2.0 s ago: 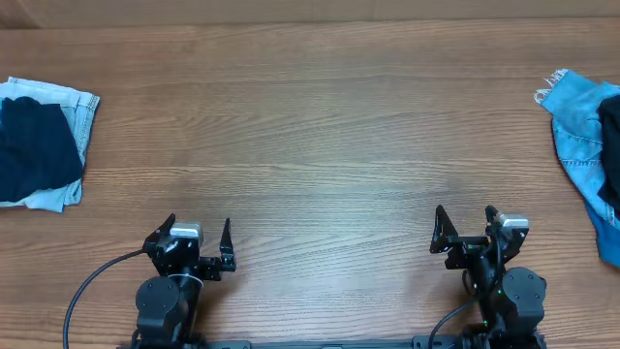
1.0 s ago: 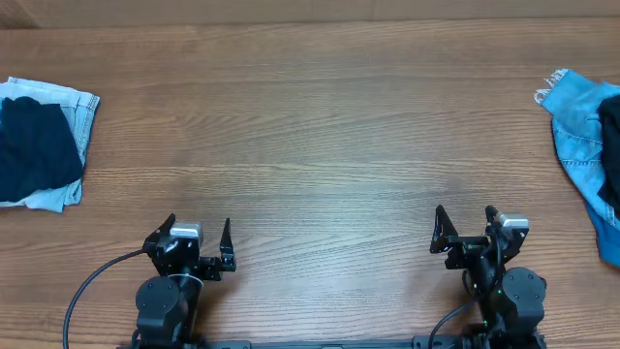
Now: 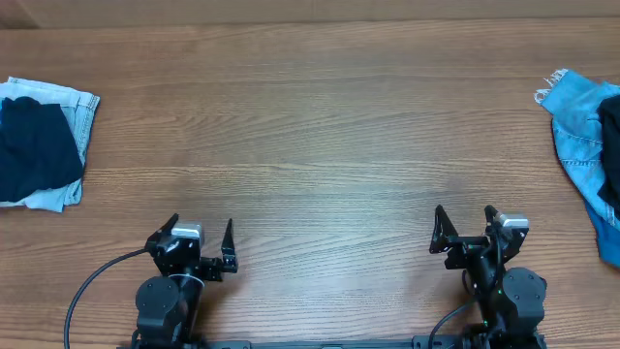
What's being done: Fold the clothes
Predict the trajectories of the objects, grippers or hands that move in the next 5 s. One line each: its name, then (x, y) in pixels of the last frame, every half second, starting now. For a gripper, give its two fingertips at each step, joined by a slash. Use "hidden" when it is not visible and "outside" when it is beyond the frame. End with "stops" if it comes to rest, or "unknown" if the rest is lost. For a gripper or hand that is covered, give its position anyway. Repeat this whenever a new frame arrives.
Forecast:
black t-shirt: (611, 152) (611, 152) (611, 152) (611, 152) (611, 152) (611, 152) (611, 152) (607, 152) (500, 137) (444, 132) (407, 145)
robot's left gripper: (176, 218)/(227, 221) (182, 223)/(232, 224) (145, 140)/(208, 133) (176, 144)/(230, 138) (183, 149)/(236, 145) (78, 143)/(160, 136) (81, 139)/(161, 132) (93, 130)/(170, 123) (110, 120)/(182, 114) (149, 114)/(213, 111) (185, 124)/(242, 123)
robot's right gripper: (437, 211)/(485, 209) (415, 227)/(453, 222) (429, 157)/(477, 156) (586, 135)/(610, 181) outside outside outside (616, 130)/(616, 130) (359, 90)/(359, 90) (306, 103)/(306, 103) (332, 119)/(365, 120)

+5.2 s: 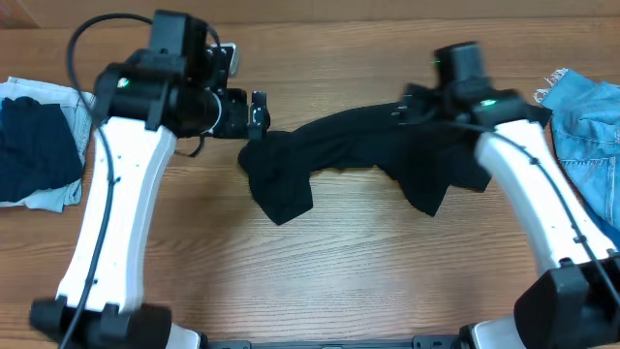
black t-shirt: (392, 150) (392, 150) (388, 150) (366, 149) (338, 148) (319, 151) (315, 152) (316, 151) (306, 124) (290, 117) (303, 85)
robot's left gripper: (213, 122)/(266, 120) (292, 167)/(318, 176) (289, 163)/(315, 170) (288, 186)/(291, 187) (246, 135)/(246, 135) (215, 114)/(215, 114) (214, 116)/(215, 116) (212, 117)/(215, 116) (158, 94)/(159, 94) (90, 51)/(91, 50) outside
robot's right gripper: (397, 111)/(430, 124) (432, 117)/(467, 136) (431, 121)/(467, 140) (431, 122)/(467, 140) (430, 125)/(469, 145) (382, 155)/(417, 168) (346, 165)/(364, 168) (365, 114)/(365, 114) (429, 72)/(429, 72) (485, 56)/(485, 56) outside

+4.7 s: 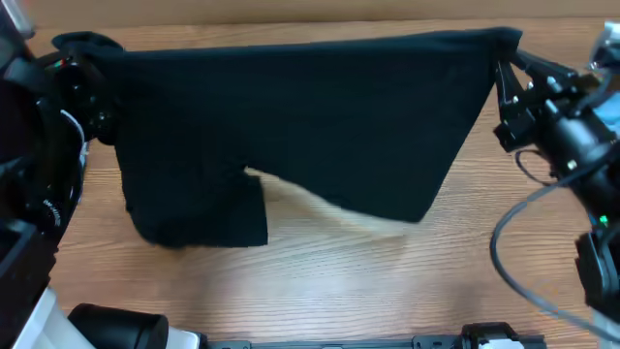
black t-shirt: (287, 123) (314, 59) (403, 50) (410, 83) (421, 105) (421, 105) (408, 108) (390, 112) (339, 122) (287, 161) (287, 161)
robot's left gripper: (66, 54)/(68, 54) outside outside (231, 54)/(244, 55) (318, 72)/(333, 74) (333, 68)/(356, 70) (328, 105)/(328, 105) (262, 136)/(262, 136) (201, 54)/(202, 54) (151, 56)/(163, 54) (105, 148)/(142, 142)
robot's right gripper: (493, 48)/(493, 48) outside (519, 8)/(519, 8) (491, 72)/(502, 78) (491, 99)/(517, 112) (491, 99)/(517, 112) (491, 101)/(516, 114) (486, 101)/(519, 119) (482, 98)/(524, 121) stops

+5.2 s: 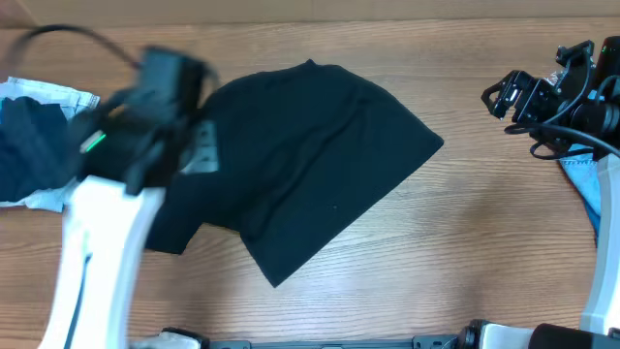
black t-shirt: (287, 161) (287, 161) (287, 161) (292, 161) (325, 158) (331, 157) (333, 158) (348, 169) (362, 173) (364, 174) (351, 166)
robot's left gripper: (171, 148)/(199, 146) (194, 158)/(217, 159) (161, 144)/(204, 143) (158, 146)/(205, 146) (158, 143)/(207, 143) (157, 139)/(211, 138) (162, 136)/(218, 136) (162, 135)/(219, 135) (167, 104)/(232, 105) (257, 101)/(262, 101) (263, 101)/(264, 101)
robot's right gripper: (482, 98)/(524, 121) (487, 73)/(527, 97) (392, 144)/(392, 145) (377, 173)/(377, 173) (457, 140)/(457, 140) (437, 127)/(437, 127) (379, 204)/(379, 204) (420, 226)/(420, 226) (452, 214)/(453, 214) (450, 161)/(459, 166) (450, 158)/(459, 163)

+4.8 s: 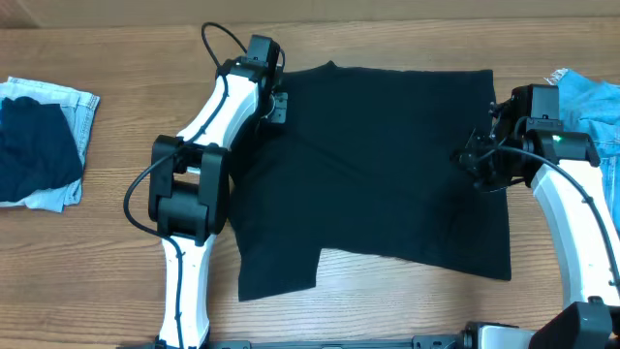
black t-shirt: (364, 174) (325, 152) (313, 149) (313, 149) (313, 149) (313, 149) (313, 149) (321, 154) (332, 160) stops
robot's left gripper: (269, 117)/(269, 117) (197, 85)/(197, 85) (191, 80)/(198, 78) (253, 106)/(257, 107) (236, 209)/(247, 210) (245, 242)/(259, 242) (258, 261)/(268, 259) (242, 260)/(242, 260) (241, 292)/(241, 292) (246, 296)/(246, 296) (195, 177)/(212, 172)
robot's right gripper: (450, 158)/(459, 163) (450, 158)/(459, 163) (422, 170)/(434, 175) (418, 195)/(427, 199) (422, 189)/(432, 194) (416, 201)/(416, 201) (409, 212)/(409, 212) (418, 217)/(418, 217) (444, 214)/(444, 214) (449, 204)/(452, 206) (445, 150)/(474, 166)

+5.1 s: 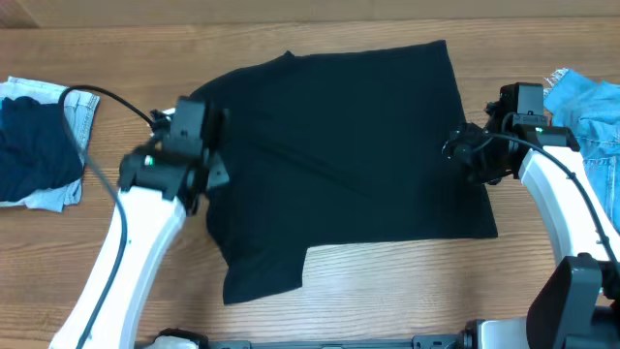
robot's left gripper: (183, 174)/(199, 168) (226, 143)/(226, 143) (216, 125)/(217, 125) (211, 121)/(212, 121) (210, 115)/(213, 114) (211, 114)/(214, 113) (193, 92)/(202, 90) (189, 91)/(190, 91) (205, 119)/(205, 119) (204, 112)/(205, 112) (191, 104)/(193, 103)
robot's right gripper: (440, 148)/(468, 165) (419, 151)/(429, 156) (267, 206)/(269, 206) (290, 209)/(290, 209) (326, 182)/(326, 182) (336, 198)/(336, 198) (348, 209)/(348, 209) (340, 189)/(340, 189) (268, 191)/(268, 191) (251, 250)/(251, 250) (272, 271)/(272, 271)

